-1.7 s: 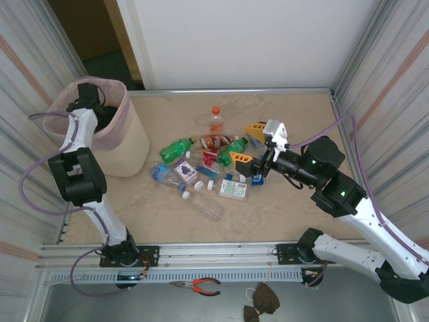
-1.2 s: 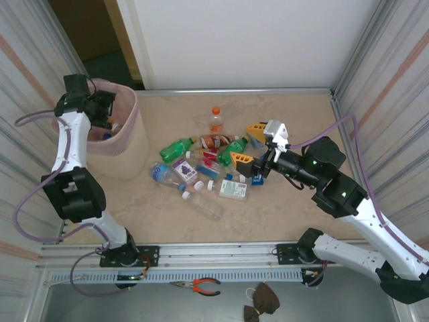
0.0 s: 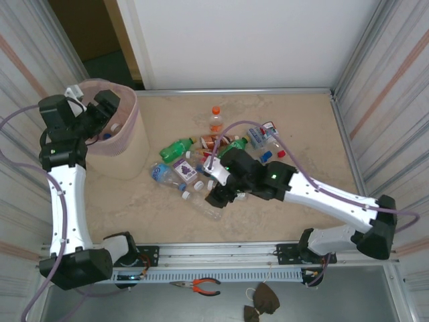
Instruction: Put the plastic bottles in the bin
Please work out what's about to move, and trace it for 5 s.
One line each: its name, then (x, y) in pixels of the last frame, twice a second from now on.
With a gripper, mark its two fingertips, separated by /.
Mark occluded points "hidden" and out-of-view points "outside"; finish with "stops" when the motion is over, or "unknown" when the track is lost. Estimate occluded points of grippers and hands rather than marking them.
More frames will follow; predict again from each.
clear unlabeled bottle: (204, 205) (203, 206) (203, 206) (204, 204) (204, 189) (210, 151) (218, 135) (219, 134) (207, 128) (171, 113) (125, 110)
robot's left gripper: (108, 111)/(118, 97) (114, 118)/(125, 108) (114, 118)/(125, 108) (114, 118)/(125, 108) (117, 114)/(127, 105) (161, 102)/(170, 106) (208, 105)/(213, 118) (221, 111)/(223, 117) (218, 110)/(221, 117) (169, 86)/(176, 90) (97, 75)/(106, 75)
robot's right gripper: (208, 195)/(218, 177) (208, 212)/(218, 196) (211, 217)/(220, 203) (211, 218)/(219, 206) (205, 206)/(213, 194) (207, 173)/(217, 161) (213, 156)/(223, 142) (213, 156)/(223, 142) (212, 158)/(224, 141) (216, 159)/(230, 139) (216, 160)/(231, 140)

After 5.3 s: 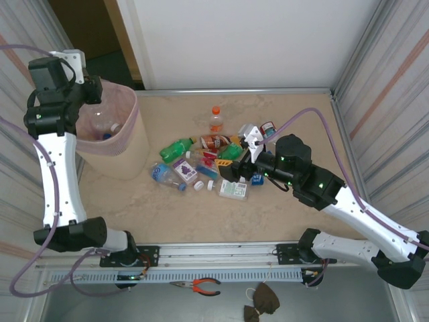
clear unlabeled bottle: (101, 112) (103, 120) (104, 127) (104, 132) (104, 136) (104, 136) (104, 136) (104, 136) (104, 136) hidden hidden
robot's left gripper: (85, 81)/(95, 81) (93, 111)/(102, 111) (107, 129)/(115, 129) (106, 124)/(120, 122) (103, 108)/(119, 105) (116, 101)/(130, 100) (121, 105)/(135, 104) (123, 105)/(136, 104) (125, 106)/(138, 104) (129, 105)/(141, 104) (131, 104)/(144, 103)
robot's right gripper: (217, 160)/(231, 140) (217, 161)/(231, 141) (217, 163)/(231, 144) (217, 165)/(232, 147) (226, 168)/(241, 152) (226, 190)/(235, 174) (226, 197)/(232, 179) (230, 200)/(235, 181) (234, 204)/(239, 186) (235, 210)/(243, 194) (236, 211)/(245, 198)

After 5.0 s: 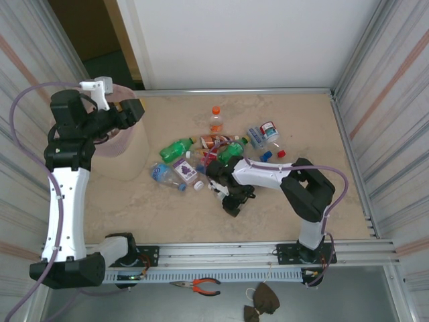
square bottle with white label: (227, 196) (221, 182) (220, 153) (232, 131) (236, 130) (239, 129) (241, 129) (232, 124) (185, 104) (109, 98) (99, 108)
robot's left gripper: (131, 104)/(144, 103) (141, 101)/(153, 102) (187, 113)/(198, 117) (221, 126)/(233, 131) (229, 129)/(238, 134) (231, 129)/(240, 135) (238, 130)/(244, 136) (234, 129)/(241, 134) (177, 104)/(185, 107) (94, 99)/(106, 100) (85, 113)/(95, 115)
robot's right gripper: (236, 211)/(245, 198) (230, 200)/(240, 187) (222, 170)/(234, 158) (226, 152)/(241, 144) (226, 150)/(241, 142) (227, 150)/(243, 143) (230, 149)/(245, 142) (230, 150)/(248, 141) (234, 149)/(253, 139) (230, 151)/(249, 141) (226, 149)/(245, 140)

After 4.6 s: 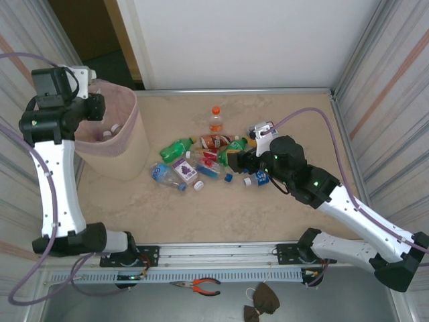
square bottle with white label: (95, 99) (100, 111) (106, 123) (114, 129) (117, 130) (119, 130) (121, 129) (121, 129) (121, 129) hidden hidden
orange-capped bottle: (216, 121) (216, 121) (216, 121) (216, 121) (216, 121) (216, 121) (216, 121) (216, 121) (216, 120) (218, 119) (219, 107)
robot's left gripper: (88, 101)/(100, 101) (85, 114)/(95, 116) (93, 135)/(104, 138) (104, 144)/(116, 147) (108, 137)/(124, 140) (106, 121)/(123, 123) (106, 109)/(124, 110) (118, 108)/(134, 109) (122, 110)/(137, 110) (124, 112)/(139, 112) (126, 111)/(140, 114)
robot's right gripper: (229, 151)/(248, 141) (226, 149)/(244, 140) (227, 147)/(245, 138) (227, 146)/(245, 137) (229, 146)/(248, 138) (236, 142)/(255, 135) (224, 127)/(241, 119) (210, 110)/(226, 101) (208, 120)/(222, 112) (210, 118)/(220, 112) (211, 106)/(221, 100)

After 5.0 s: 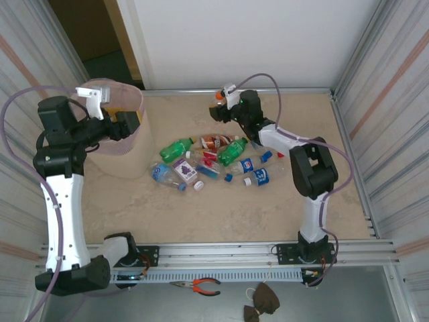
orange-capped bottle: (219, 107) (223, 113) (224, 126) (222, 143) (221, 146) (222, 145) (200, 128) (147, 98) (118, 95) (123, 109) (123, 120)
robot's left gripper: (126, 111)/(140, 114) (151, 112)/(162, 120) (200, 131)/(204, 151) (220, 144)/(220, 167) (224, 149)/(222, 168) (224, 151)/(222, 168) (208, 131)/(212, 146) (133, 99)/(146, 106) (112, 105)/(124, 107) (127, 126)/(136, 126) (132, 141)/(143, 140)
robot's right gripper: (211, 106)/(221, 99) (216, 105)/(226, 96) (216, 136)/(221, 122) (214, 156)/(216, 138) (214, 159)/(216, 140) (215, 161)/(219, 136) (232, 157)/(242, 128) (229, 153)/(242, 125) (227, 152)/(239, 125) stops

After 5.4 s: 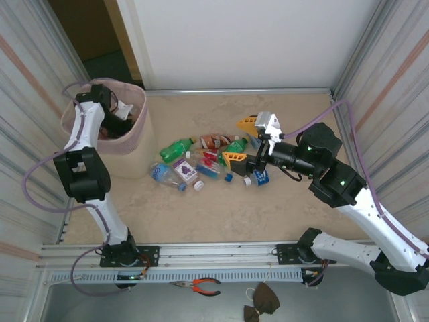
red-capped clear bottle: hidden hidden (272, 138) (272, 138) (272, 138) (274, 139) (278, 140) stops
robot's left gripper: (130, 138)/(144, 137) (123, 122)/(139, 121) (117, 112)/(134, 112) (123, 100)/(138, 101) (155, 103)/(167, 107) (167, 105)/(179, 109) (169, 105)/(180, 109) (170, 105)/(182, 109) stops
robot's right gripper: (225, 152)/(238, 125) (233, 143)/(248, 119) (252, 124)/(271, 110) (267, 119)/(284, 116) (272, 133)/(287, 133) (266, 130)/(281, 130) (271, 133)/(284, 133) (275, 138)/(289, 139) (274, 150)/(289, 150) (275, 156)/(287, 157) (277, 156)/(285, 156)

